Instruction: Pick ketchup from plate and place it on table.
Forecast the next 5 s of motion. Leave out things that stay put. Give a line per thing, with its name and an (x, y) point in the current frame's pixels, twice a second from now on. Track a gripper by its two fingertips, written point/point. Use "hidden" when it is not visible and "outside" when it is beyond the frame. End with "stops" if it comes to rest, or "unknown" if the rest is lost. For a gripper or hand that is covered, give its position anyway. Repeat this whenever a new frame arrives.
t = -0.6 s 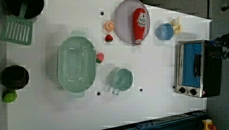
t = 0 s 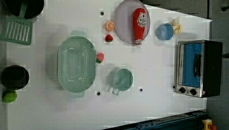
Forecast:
red plush ketchup bottle: (140, 26) (140, 26) (140, 26) (140, 26) (140, 26) (140, 26) (140, 24) (149, 21) (175, 25) (195, 40) (178, 57)
black robot gripper: (228, 45)/(222, 56) (198, 42)/(199, 52) (167, 39)/(176, 49) (151, 34)/(162, 42) (139, 29)/(150, 33) (134, 31)/(145, 33) (133, 30)/(144, 31) (143, 27)/(153, 27) (168, 31)/(178, 30) (188, 44)/(196, 43) (172, 62)/(180, 61)

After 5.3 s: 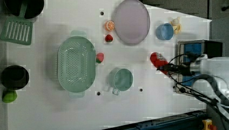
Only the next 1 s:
red plush ketchup bottle: (161, 64) (156, 68) (150, 72)
black robot gripper: (157, 69)/(164, 68) (161, 66)/(170, 69) (166, 63)/(176, 69)

